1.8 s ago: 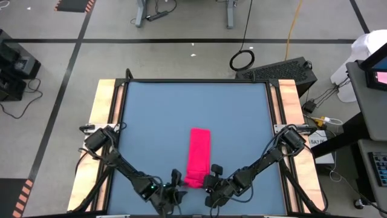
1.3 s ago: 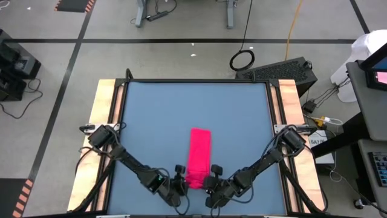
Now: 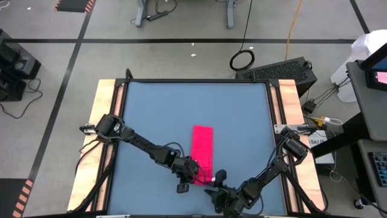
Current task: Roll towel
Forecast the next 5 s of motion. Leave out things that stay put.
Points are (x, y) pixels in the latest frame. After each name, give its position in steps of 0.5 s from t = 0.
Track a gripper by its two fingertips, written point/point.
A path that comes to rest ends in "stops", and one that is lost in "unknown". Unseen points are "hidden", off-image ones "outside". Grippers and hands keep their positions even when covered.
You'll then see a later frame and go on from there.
robot's right gripper: (204, 187)/(204, 181) (204, 181)/(204, 175) (206, 183)/(206, 174) (206, 181)/(207, 176) (206, 182)/(207, 180) (206, 183)/(207, 181) (207, 184)/(207, 182) (206, 184)/(207, 181) (213, 195)/(212, 184) (208, 183)/(209, 174) (209, 180)/(209, 178)

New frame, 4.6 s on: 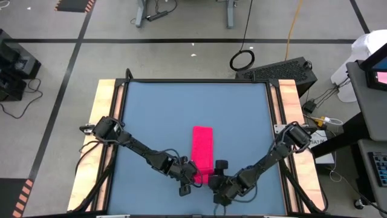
pink towel: (202, 155) (202, 154) (202, 160) (203, 163) stops
robot's left gripper: (193, 180)/(193, 180) (193, 177)/(193, 180) (179, 178)/(178, 187) (191, 187)/(189, 196) (192, 182)/(191, 190) (194, 183)/(194, 186) (194, 188)/(193, 190) (193, 188)/(193, 189) (192, 187)/(192, 189) (194, 185)/(194, 191) (194, 179)/(192, 191)
robot's right gripper: (208, 183)/(209, 174) (209, 180)/(210, 179) (208, 188)/(208, 187) (208, 188)/(208, 187) (207, 188)/(207, 187) (207, 191)/(207, 189) (213, 190)/(214, 184) (213, 197)/(214, 186) (211, 191)/(212, 183) (212, 190)/(212, 186) (212, 191)/(213, 189)

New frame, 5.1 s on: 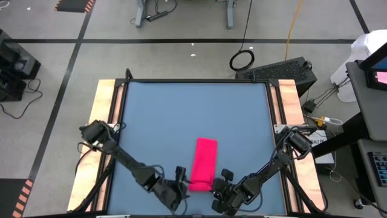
robot's left gripper: (193, 183)/(190, 195) (194, 183)/(193, 192) (194, 185)/(194, 186) (194, 187)/(194, 188) (195, 184)/(195, 186) (195, 180)/(194, 192) (194, 183)/(192, 195) (195, 180)/(193, 192) (195, 182)/(195, 183) (194, 184)/(194, 186) (193, 184)/(193, 186)
robot's right gripper: (212, 191)/(213, 189) (211, 190)/(212, 187) (215, 193)/(215, 186) (211, 197)/(212, 188) (207, 191)/(208, 184) (208, 189)/(209, 186) (208, 188)/(209, 185) (208, 188)/(209, 185) (211, 193)/(211, 185) (211, 197)/(212, 187) (209, 188)/(210, 180)

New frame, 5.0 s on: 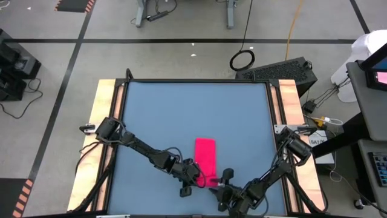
robot's left gripper: (193, 184)/(193, 186) (193, 184)/(193, 186) (194, 171)/(193, 183) (196, 179)/(194, 191) (194, 181)/(194, 186) (193, 180)/(193, 181) stops
robot's right gripper: (209, 188)/(210, 180) (209, 184)/(210, 179) (209, 185)/(210, 182) (208, 185)/(209, 182) (207, 185)/(208, 182) (210, 197)/(211, 186) (205, 188)/(206, 180) (205, 187)/(207, 178) (204, 185)/(205, 177) (205, 184)/(206, 175) (205, 182)/(207, 172)

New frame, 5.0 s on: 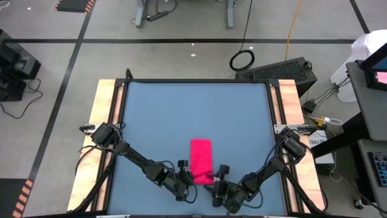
robot's left gripper: (191, 181)/(191, 183) (191, 180)/(191, 184) (192, 179)/(191, 191) (192, 179)/(191, 188) (191, 178)/(191, 181) (191, 179)/(191, 182) (191, 180)/(190, 182) (190, 180)/(190, 182) (191, 178)/(190, 181) (189, 169)/(188, 181) (191, 172)/(189, 181)
robot's right gripper: (205, 182)/(207, 172) (205, 179)/(206, 175) (204, 181)/(205, 178) (202, 183)/(203, 180) (204, 187)/(205, 179) (208, 194)/(209, 183) (203, 189)/(204, 180) (201, 183)/(201, 175) (202, 178)/(204, 173) stops

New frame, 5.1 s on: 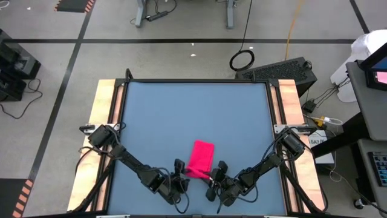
robot's left gripper: (191, 171)/(189, 180) (192, 173)/(191, 182) (193, 170)/(192, 179) (192, 174)/(192, 175) (192, 176)/(191, 178) (192, 174)/(192, 176) (193, 174)/(192, 175) (195, 170)/(194, 175) (199, 174)/(195, 186) (197, 171)/(194, 182) (197, 175)/(197, 177)
robot's right gripper: (202, 179)/(204, 176) (202, 180)/(204, 177) (202, 180)/(204, 177) (205, 188)/(207, 178) (207, 192)/(210, 180) (203, 186)/(206, 175) (202, 181)/(206, 171) stops

